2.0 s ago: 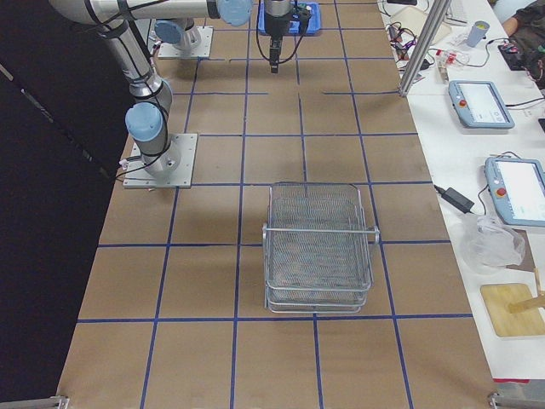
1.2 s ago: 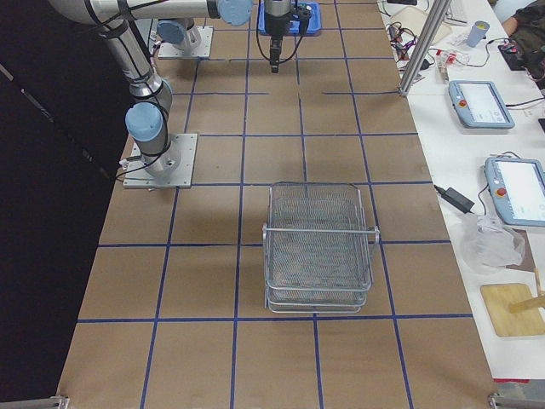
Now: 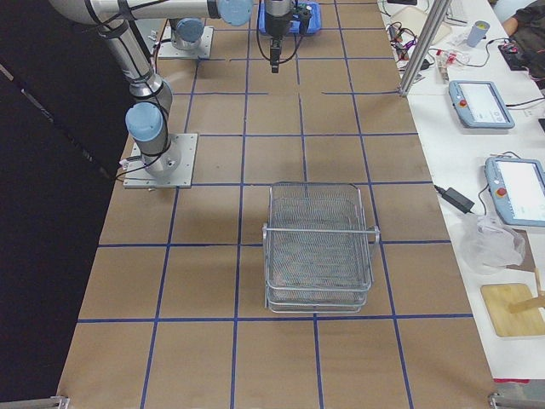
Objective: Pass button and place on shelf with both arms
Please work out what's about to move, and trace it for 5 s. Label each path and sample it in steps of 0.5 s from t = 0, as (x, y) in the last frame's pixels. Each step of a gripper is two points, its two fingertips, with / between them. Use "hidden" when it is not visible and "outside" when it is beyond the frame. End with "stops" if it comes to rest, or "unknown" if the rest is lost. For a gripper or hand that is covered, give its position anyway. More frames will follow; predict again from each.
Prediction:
robot's left gripper: (280, 11)/(285, 21) (279, 16)/(284, 24) (279, 20)/(282, 27) (279, 22)/(281, 27) (286, 18)/(286, 22) (297, 13)/(294, 17) (302, 20)/(295, 23) (309, 33)/(301, 34) (315, 42)/(306, 43) (316, 52)/(306, 53) (315, 53)/(305, 55)
robot's right gripper: (278, 55)/(275, 72) (278, 56)/(275, 72) (278, 57)/(275, 73) (276, 60)/(273, 77) (277, 61)/(274, 77) (284, 62)/(275, 80) (295, 56)/(277, 72) (305, 57)/(282, 69) (303, 50)/(280, 59) (317, 45)/(291, 53) (324, 49)/(298, 56)

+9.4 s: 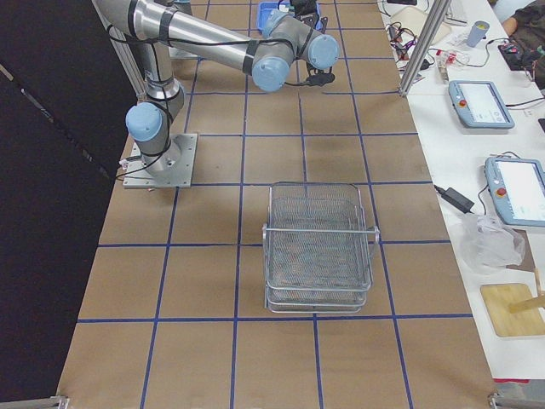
red-capped push button: hidden hidden hidden hidden (308, 76) (305, 103) (307, 143) (315, 182) (315, 190) (314, 195) (313, 200)
robot's left gripper: (315, 55)/(304, 57) (314, 56)/(304, 57) (317, 55)/(301, 57) (321, 46)/(296, 50) (318, 26)/(295, 31) (308, 7)/(289, 12) (292, 1)/(275, 7) outside outside outside outside
robot's right gripper: (319, 49)/(307, 52) (319, 49)/(307, 51) (319, 49)/(307, 51) (319, 49)/(307, 52) (316, 62)/(305, 66) (312, 91)/(304, 99) (307, 132)/(303, 143) (316, 176)/(314, 188) (318, 185)/(316, 197) (319, 187)/(317, 199) (314, 192)/(312, 204)

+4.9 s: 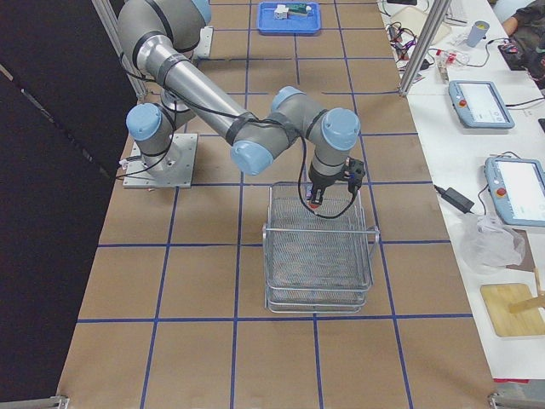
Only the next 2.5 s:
red-capped push button: (313, 199) (313, 205) (313, 211) (314, 215) (320, 214) (324, 213)
robot's right gripper: (315, 192)/(313, 204) (315, 189)/(311, 207) (312, 169)/(308, 194) (305, 113)/(303, 136) (296, 69)/(298, 87) (277, 59)/(278, 76)

